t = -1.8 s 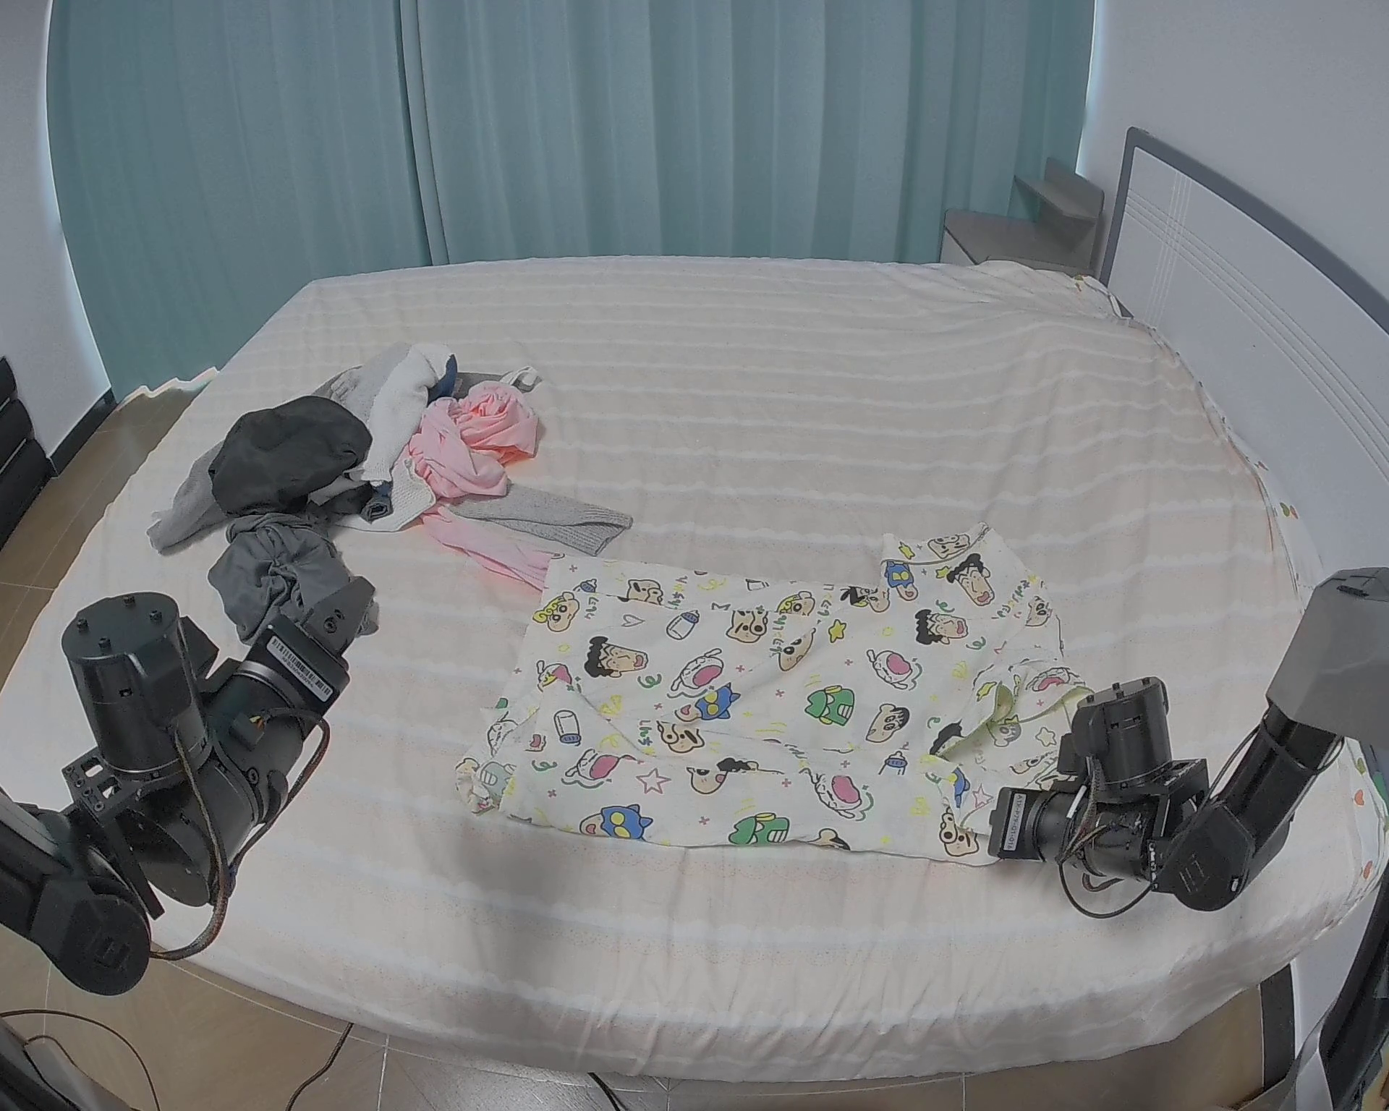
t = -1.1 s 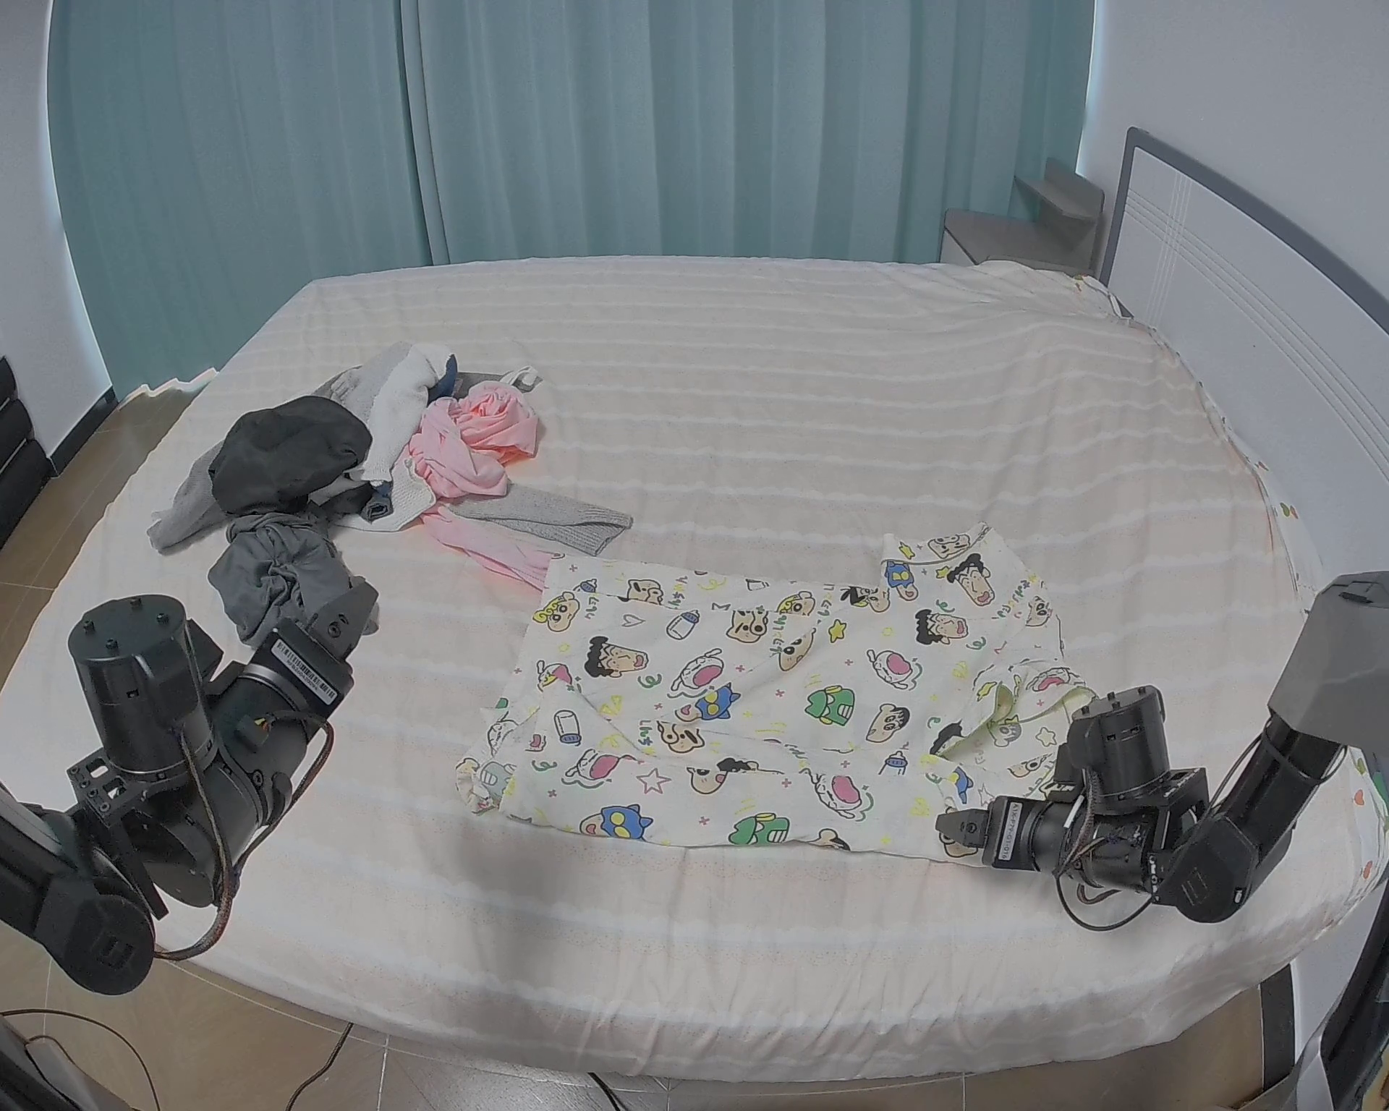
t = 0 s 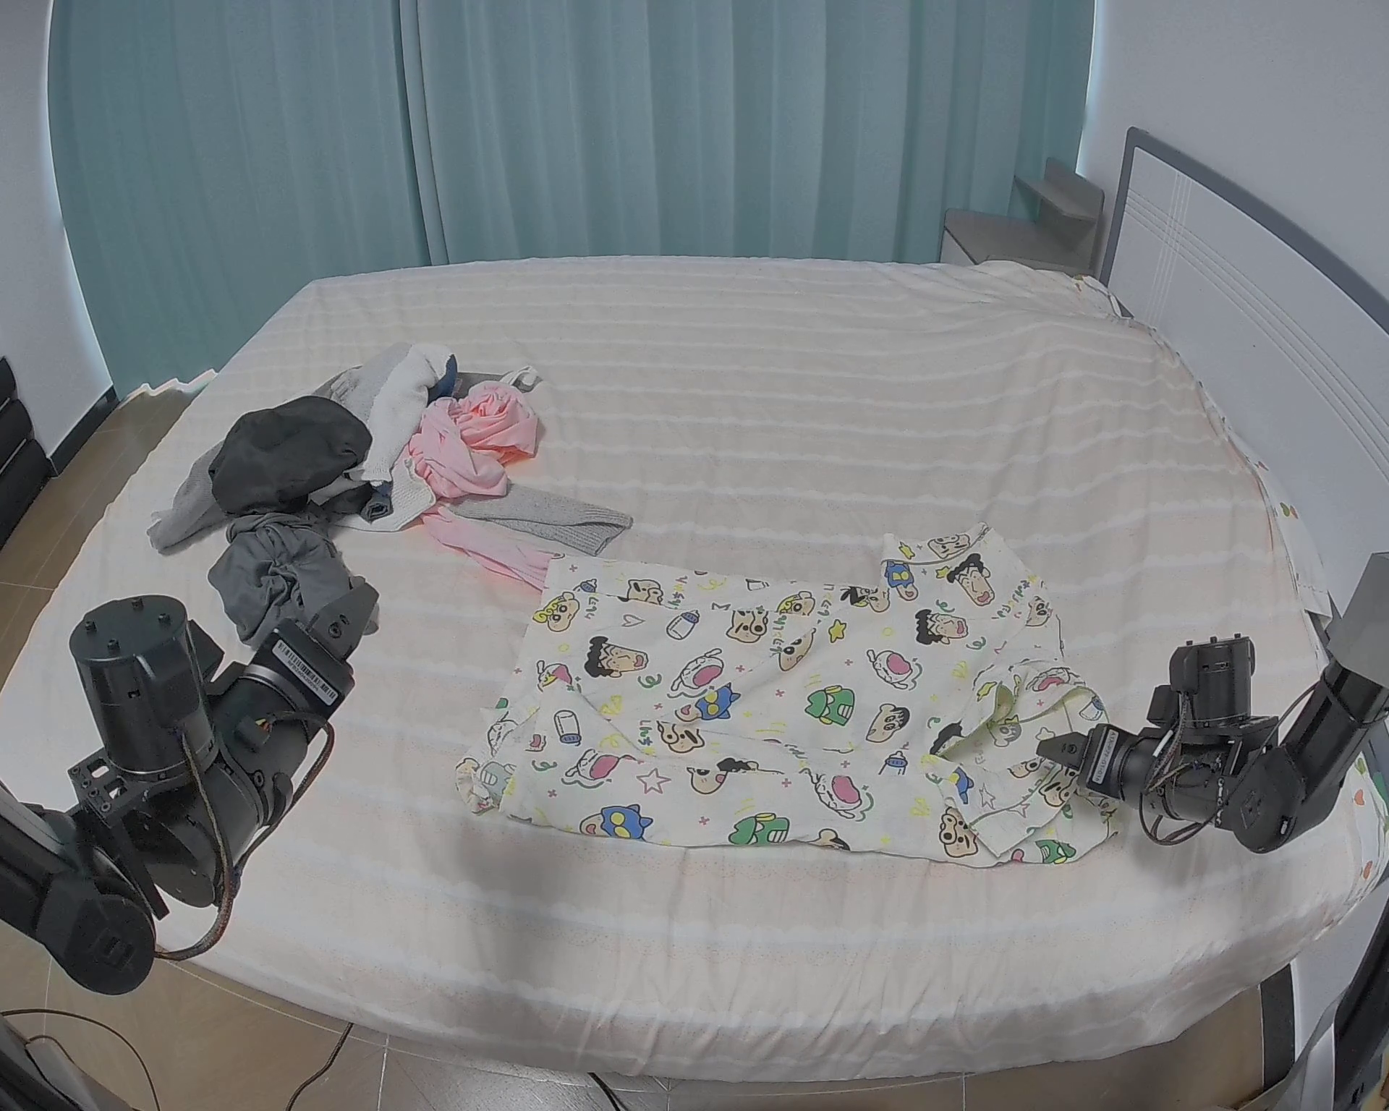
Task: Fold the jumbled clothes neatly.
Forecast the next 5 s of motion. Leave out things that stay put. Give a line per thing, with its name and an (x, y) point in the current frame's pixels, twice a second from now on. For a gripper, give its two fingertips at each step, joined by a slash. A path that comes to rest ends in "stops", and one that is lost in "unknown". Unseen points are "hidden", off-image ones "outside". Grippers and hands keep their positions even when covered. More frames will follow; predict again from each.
robot's right gripper: (1043, 735)/(1116, 765) (1042, 757)/(1093, 776) (1066, 758)/(1071, 759) (1081, 750)/(1086, 751) (1087, 808)/(1091, 808) (1082, 821)/(1086, 821) (1051, 834)/(1134, 832) (1064, 759)/(1144, 763) (1075, 771)/(1139, 752) (1045, 784)/(1106, 763) (1067, 778)/(1078, 774)

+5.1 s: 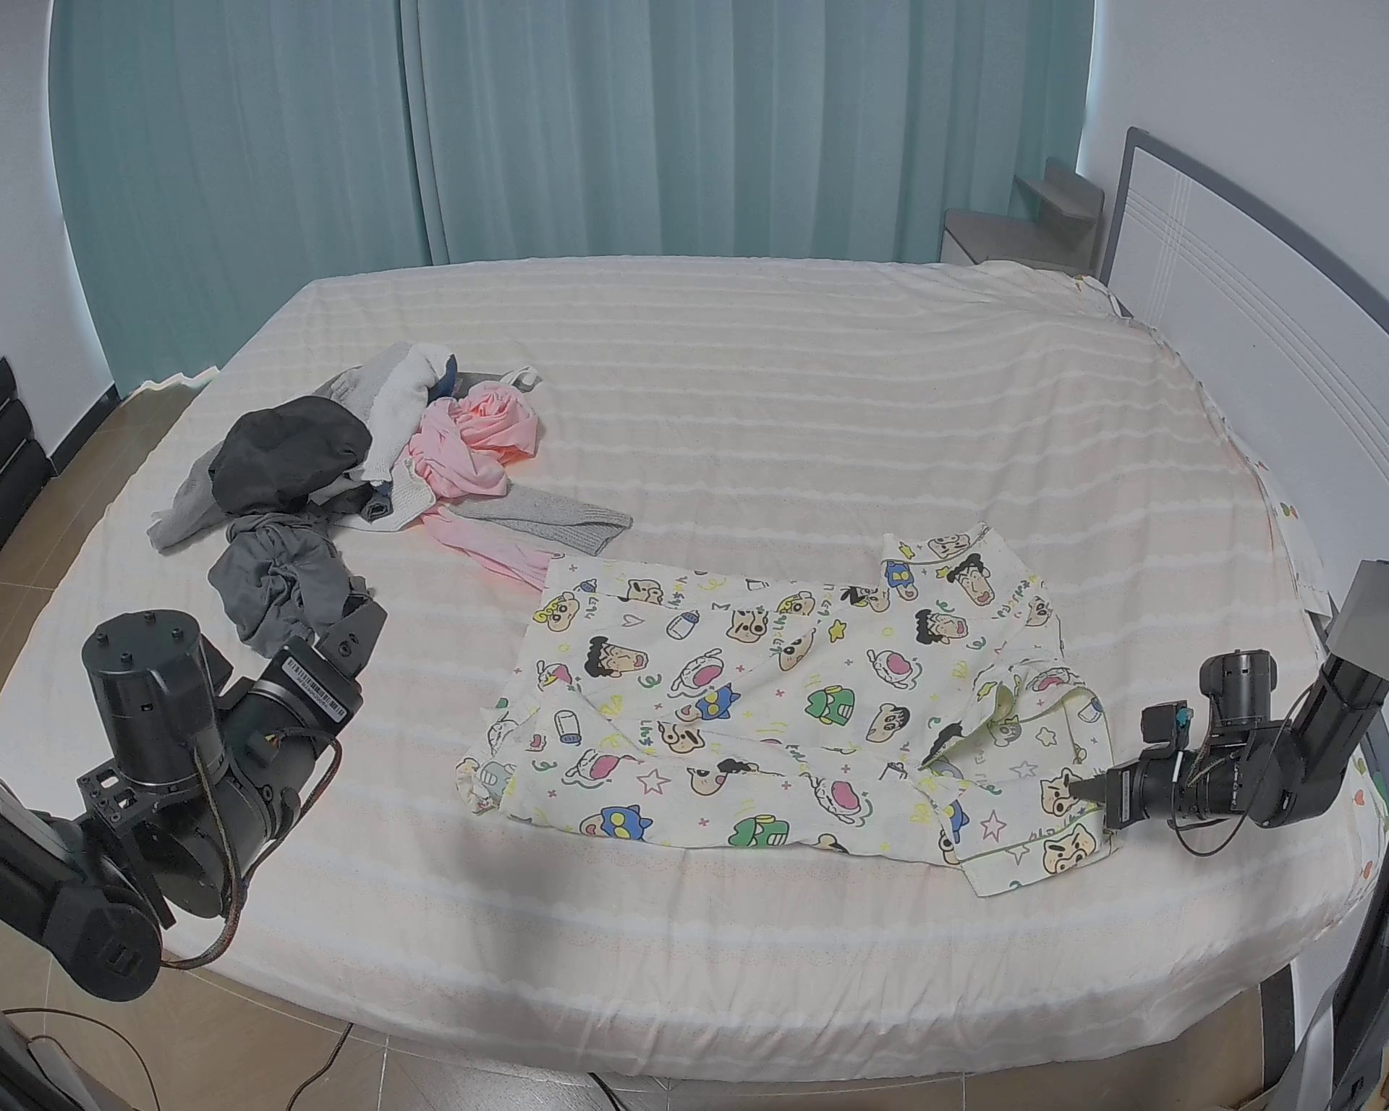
white cartoon-print shirt: (796, 710) (794, 707) (794, 705) (794, 703) (794, 705) (796, 727) (798, 749) (799, 768) (801, 784) (803, 801) (803, 800)
pink garment: (473, 467) (473, 467) (473, 467) (473, 467) (473, 467) (470, 478) (466, 490) (463, 501) (461, 512) stops
robot's left gripper: (301, 699)/(368, 613) (301, 698)/(368, 612) (300, 697)/(368, 612) (300, 697)/(368, 611) (301, 697)/(368, 612) (334, 717)/(407, 637) (378, 721)/(460, 645) (411, 721)/(504, 661) (456, 822)/(551, 787) (488, 840)/(581, 818) (500, 856)/(590, 836)
robot's right gripper: (1072, 775)/(1075, 774) (1077, 748)/(1080, 746) (1082, 716)/(1085, 716) (1085, 727)/(1088, 726) (1069, 712)/(1134, 701) (1105, 721)/(1172, 708) (1110, 773)/(1178, 755) (1112, 783)/(1181, 765) (1113, 804)/(1182, 784) (1124, 788)/(1191, 773) (1123, 788)/(1190, 774)

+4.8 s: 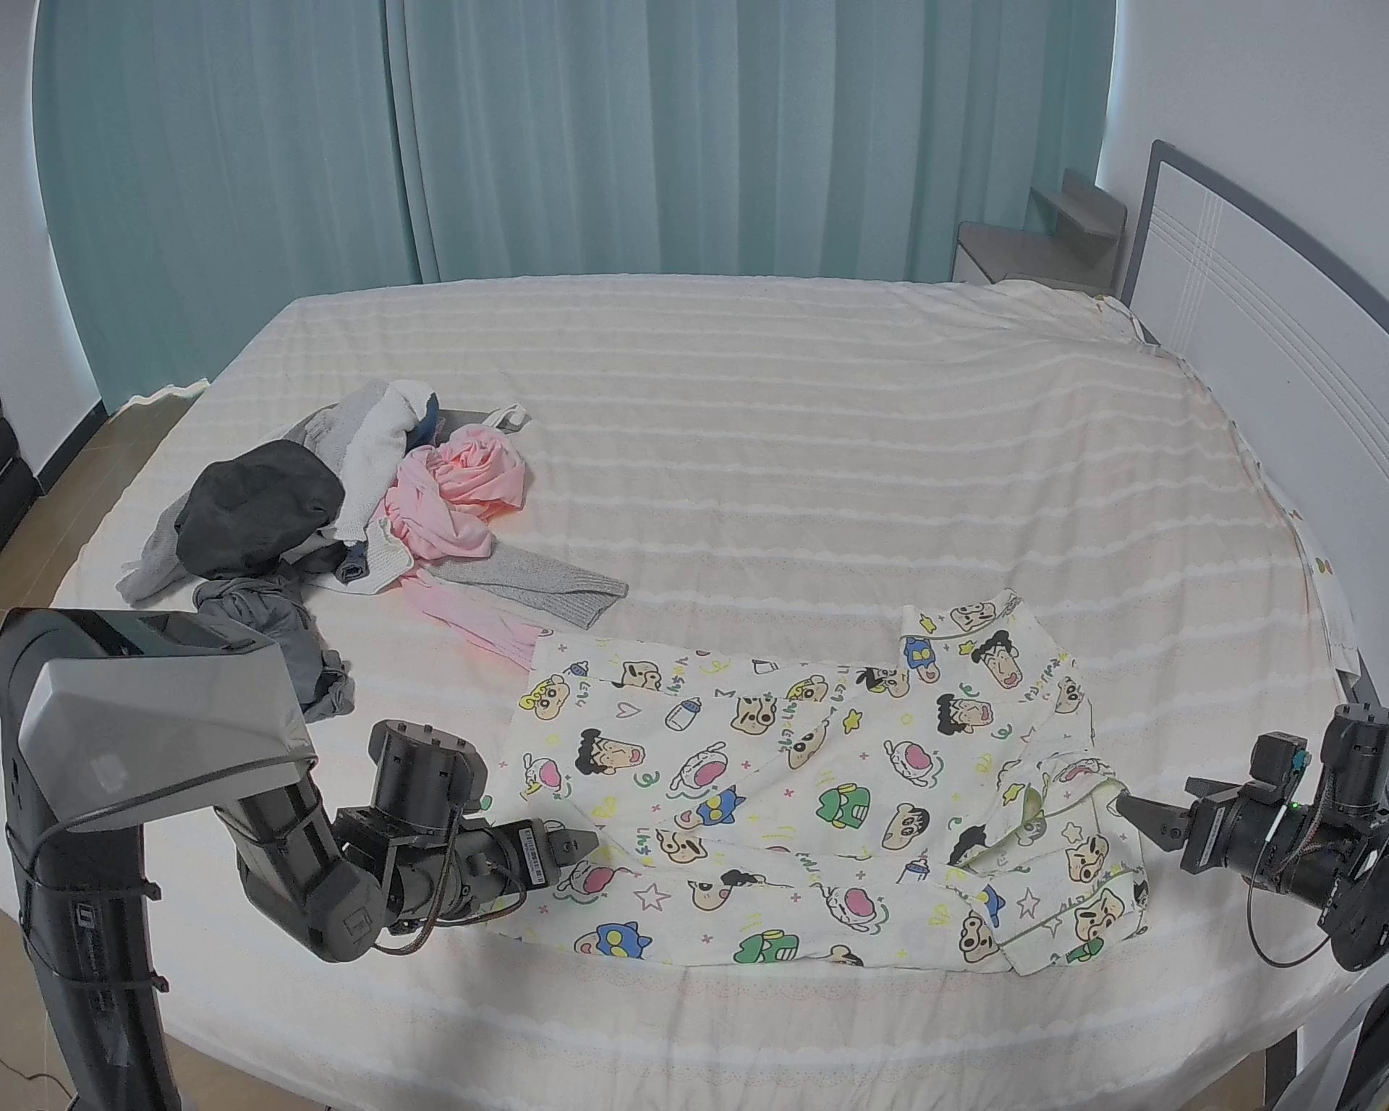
white cartoon-print shirt: (803, 801) (803, 799) (803, 799) (803, 799) (800, 799) (798, 804) (796, 807) (796, 808) (797, 813) (798, 829) (799, 836)
robot's left gripper: (498, 855)/(588, 835) (506, 860)/(587, 842) (536, 862)/(540, 861) (520, 850)/(524, 849) (489, 878)/(493, 877) (477, 928)/(481, 928) (466, 927)/(470, 926) (470, 921)/(482, 919) (412, 879)/(500, 851) (406, 808)/(488, 767) (417, 775)/(504, 742)
robot's right gripper: (1124, 787)/(1191, 773) (1123, 788)/(1190, 774) (1122, 789)/(1189, 776) (1122, 791)/(1189, 778) (1118, 797)/(1185, 784) (1101, 825)/(1168, 813) (1077, 855)/(1144, 841) (1075, 856)/(1143, 842) (1085, 826)/(1153, 813) (1092, 799)/(1159, 786) (1092, 795)/(1159, 782)

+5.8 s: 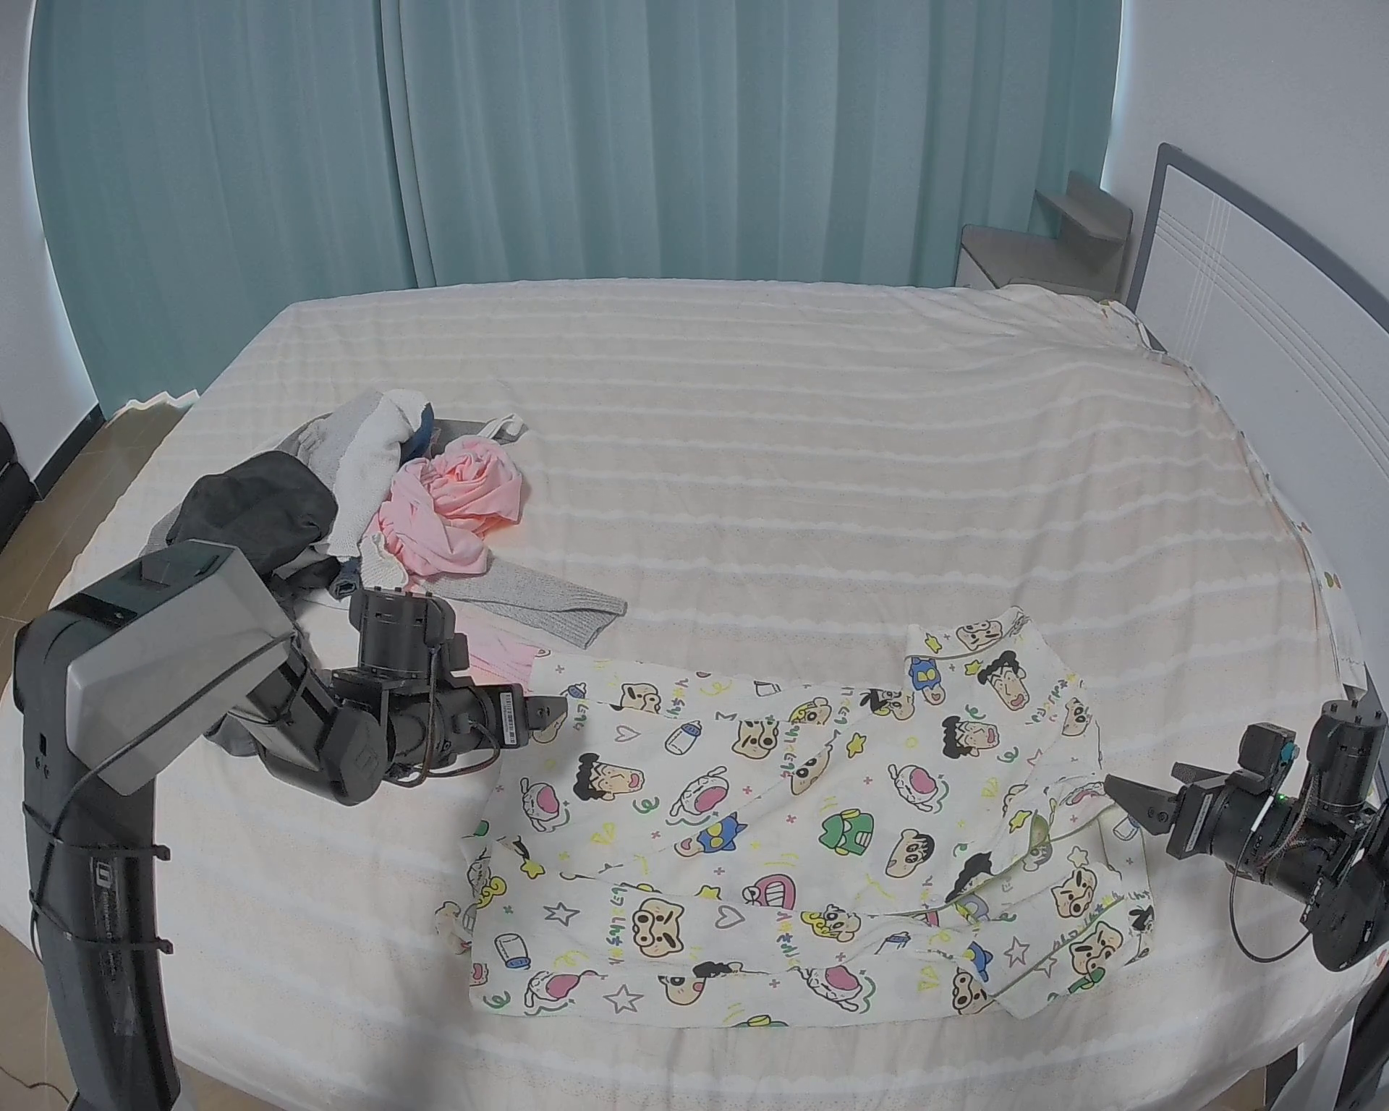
white cartoon-print shirt: (799, 838) (799, 838) (799, 838) (796, 837) (795, 835) (796, 835) (796, 835) (793, 832) (791, 820) (790, 811) (793, 824)
robot's left gripper: (470, 701)/(556, 698) (503, 690)/(587, 689) (543, 701)/(595, 701) (546, 684)/(551, 684) (553, 674)/(558, 673) (565, 671)/(570, 671) (563, 672)/(567, 672) (545, 662)/(549, 662) (526, 637)/(530, 637) (515, 627)/(519, 626) (507, 657)/(511, 657)
robot's right gripper: (1112, 768)/(1178, 758) (1110, 769)/(1176, 759) (1109, 771)/(1175, 761) (1094, 750)/(1161, 748) (1059, 626)/(1125, 634) (1009, 663)/(1071, 651) (986, 675)/(1040, 662) (1018, 650)/(1021, 649) (1031, 630)/(1034, 630) (1036, 620)/(1038, 620) (1055, 637)/(1057, 637)

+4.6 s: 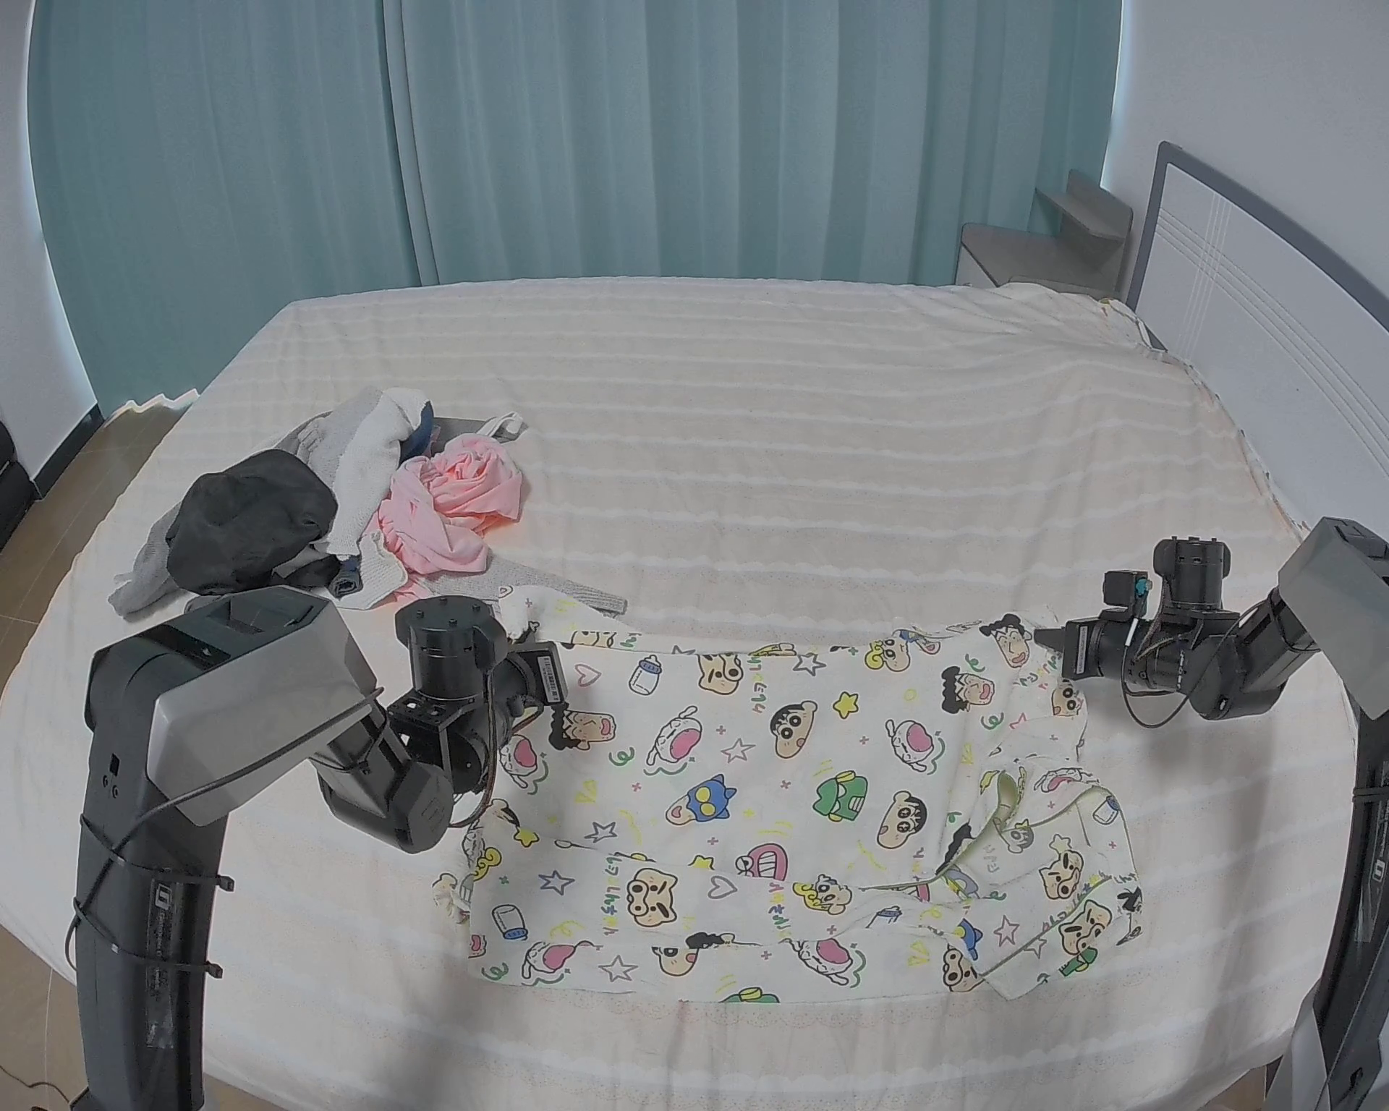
white cartoon-print shirt: (790, 812) (794, 827) (796, 853) (798, 878) (801, 894) stops
pink garment: (447, 530) (445, 536) (443, 547) (443, 563) (445, 581) stops
robot's left gripper: (513, 631)/(518, 631) (507, 674)/(512, 674) (490, 704)/(495, 704) (482, 762)/(487, 762) (485, 833)/(490, 833) (489, 855)/(493, 856) (452, 851)/(532, 866) (430, 833)/(527, 839) (387, 801)/(480, 788) (364, 773)/(437, 722) (357, 781)/(425, 724)
robot's right gripper: (1038, 623)/(1041, 622) (1060, 643)/(1062, 643) (1078, 704)/(1080, 703) (1079, 772)/(1080, 771) (1076, 823)/(1078, 822) (1071, 853)/(1073, 852) (1046, 876)/(1093, 850) (1072, 854)/(1122, 830) (1102, 801)/(1152, 777) (1041, 746)/(1101, 718) (985, 755)/(1048, 723)

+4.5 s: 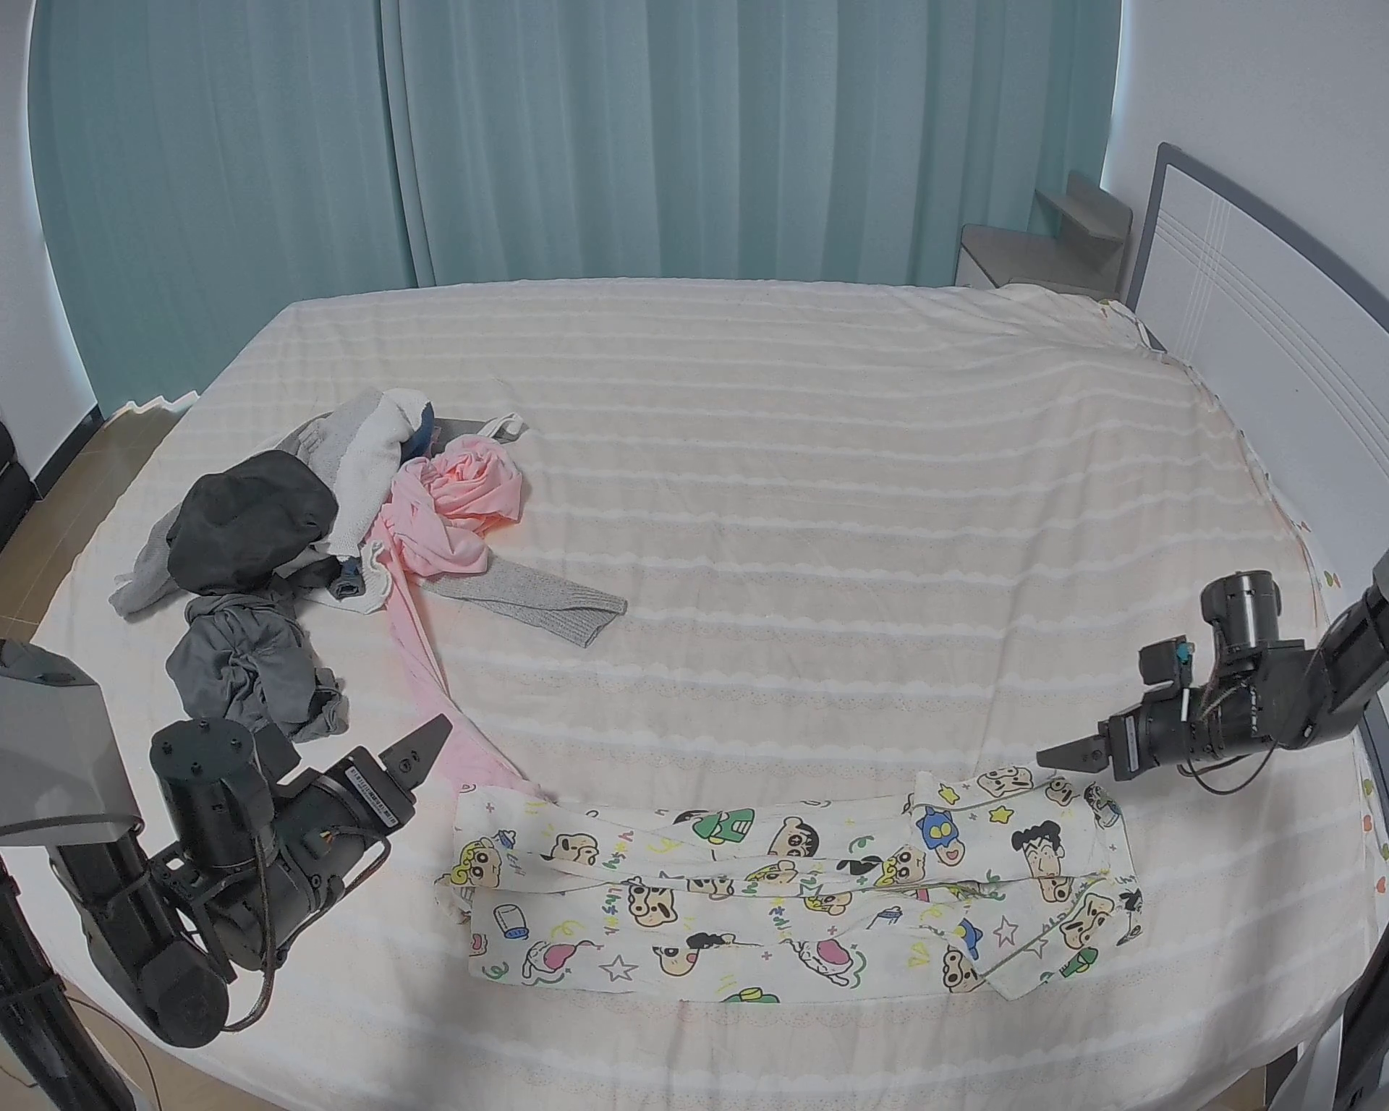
robot's left gripper: (364, 773)/(437, 722) (357, 781)/(425, 724) (359, 791)/(427, 736) (360, 793)/(429, 737) (362, 795)/(431, 740) (361, 795)/(430, 739) (362, 795)/(430, 740) (374, 811)/(448, 761) (370, 832)/(467, 813) (371, 876)/(474, 877) (404, 818)/(503, 814)
robot's right gripper: (1041, 746)/(1101, 718) (985, 755)/(1048, 723) (954, 792)/(1015, 757) (985, 780)/(988, 778) (996, 778)/(999, 776) (994, 774)/(997, 772) (974, 767)/(977, 765) (979, 751)/(1044, 724) (1133, 674)/(1199, 670) (1253, 661)/(1303, 682) (1292, 651)/(1330, 674)

